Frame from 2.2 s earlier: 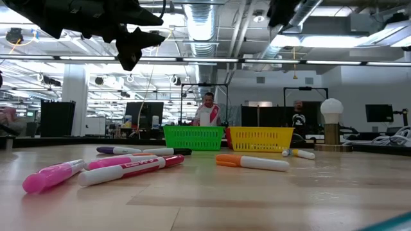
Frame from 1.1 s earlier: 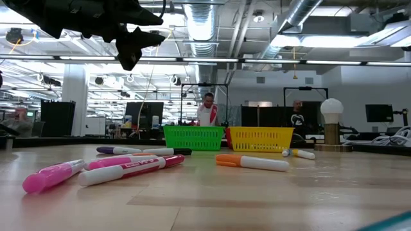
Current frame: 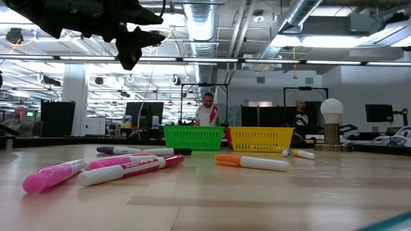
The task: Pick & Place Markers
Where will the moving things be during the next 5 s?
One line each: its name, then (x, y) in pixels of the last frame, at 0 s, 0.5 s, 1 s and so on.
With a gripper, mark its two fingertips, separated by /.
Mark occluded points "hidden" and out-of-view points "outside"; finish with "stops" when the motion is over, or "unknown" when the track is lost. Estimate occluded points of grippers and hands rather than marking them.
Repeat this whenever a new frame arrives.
teal Expo marker: (397, 226) (397, 226) (397, 226) (397, 226) (324, 220) (238, 212) (196, 160) (229, 57) hidden hidden (198, 63)
robot's left gripper: (165, 37)/(162, 21) (166, 36)/(162, 20) (166, 34)/(163, 18) (167, 32)/(163, 15) (167, 31)/(163, 15) (167, 30)/(164, 13) (168, 29)/(164, 13) (168, 28)/(164, 12) (169, 33)/(166, 17) (173, 42)/(172, 29) (174, 38)/(172, 25)
robot's right gripper: outside outside outside/(403, 58) outside/(379, 152) outside (324, 230)/(304, 222) (294, 190)/(277, 186) (272, 86)/(262, 92) outside (229, 21)/(227, 25) (205, 70)/(205, 71)

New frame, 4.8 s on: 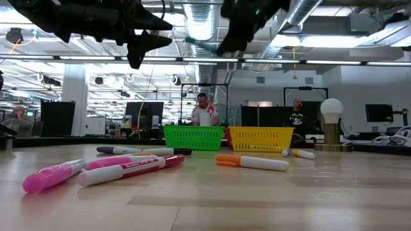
teal Expo marker: (205, 46) (191, 83) (193, 105) (193, 115) (193, 120) hidden hidden hidden hidden hidden hidden
robot's left gripper: (173, 40)/(172, 28) (174, 37)/(172, 25) (174, 37)/(173, 25) (174, 37)/(173, 24) (174, 36)/(173, 23) (174, 35)/(173, 22) (175, 34)/(173, 21) (174, 34)/(173, 21) (174, 32)/(172, 19) (171, 21)/(166, 5) (168, 16)/outside
robot's right gripper: (218, 52)/(218, 54) (199, 89)/(200, 89) (208, 118)/(208, 118) (205, 117)/(205, 117) (205, 126)/(205, 125) (205, 126)/(205, 125) (204, 122)/(204, 120) (201, 118)/(201, 117) (220, 126)/(218, 126) (239, 89)/(236, 93) (260, 84)/(258, 89)

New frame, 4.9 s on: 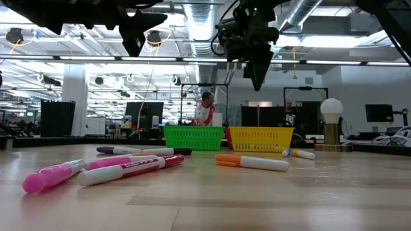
robot's left gripper: (168, 16)/outside (166, 23)/(160, 7) (163, 27)/(158, 11) (158, 18)/outside outside outside outside outside outside outside outside
robot's right gripper: (260, 85)/(258, 90) (266, 39)/(261, 47) (290, 6)/(282, 16) (284, 39)/(275, 49) (249, 30)/(240, 39) (241, 93)/(230, 96) (199, 102)/(186, 102) (191, 119)/(178, 118) (189, 149)/(177, 147) (178, 143)/(166, 140) (176, 140)/(165, 139)

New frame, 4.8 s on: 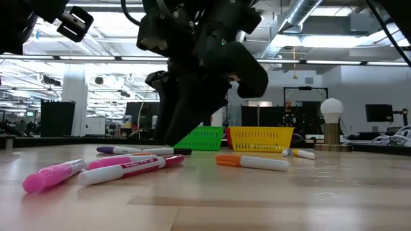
red and white marker: (131, 169) (125, 168) (124, 167) (136, 164) (168, 161) (191, 127) (200, 75) (214, 72) (239, 93) (251, 108) (263, 123)
orange-capped white marker: (252, 163) (252, 163) (252, 163) (252, 163) (272, 163) (279, 164) stops
pink highlighter: (54, 176) (50, 176) (41, 175) (31, 174) stops
robot's right gripper: (172, 140)/(162, 138) (181, 168)/(169, 166) (185, 180)/(176, 177) (191, 170)/(186, 169) (211, 153)/(206, 153) (233, 138)/(228, 139) (227, 76)/(224, 78) (228, 75)/(227, 76) (251, 91)/(251, 92) (272, 116)/(273, 117) (266, 123)/(267, 124)

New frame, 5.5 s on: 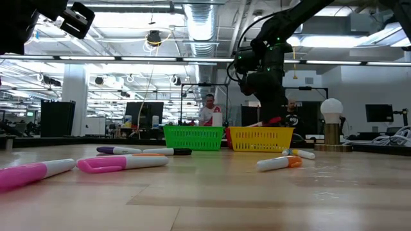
orange-capped white marker: (279, 164) (279, 164) (279, 164) (279, 164) (279, 164) (279, 164) (279, 164) (279, 164) (279, 164) (282, 164) (268, 151)
robot's right gripper: (266, 123)/(267, 124) (268, 122)/(271, 124) (282, 77)/(282, 82) (309, 4)/(300, 16) (328, 26)/(312, 37) (312, 101)/(293, 104) (297, 138)/(279, 136) (298, 145)/(279, 143) (290, 168)/(273, 164) (282, 169)/(275, 167) (270, 158)/(265, 157)

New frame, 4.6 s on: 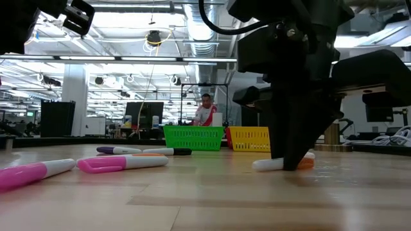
orange-capped white marker: (283, 164) (265, 148) (252, 88) (226, 39) (209, 40) (204, 69) (199, 98) (197, 117) (196, 133) (196, 145) (196, 145)
robot's right gripper: (280, 169)/(274, 167) (268, 151)/(263, 151) (264, 95)/(260, 99) (225, 23)/(222, 30) (197, 59)/(196, 62) (190, 77)/(190, 77) (192, 88)/(192, 89) (191, 127)/(192, 127) (191, 133)/(192, 134) (191, 133)/(192, 133) (175, 75)/(175, 77)

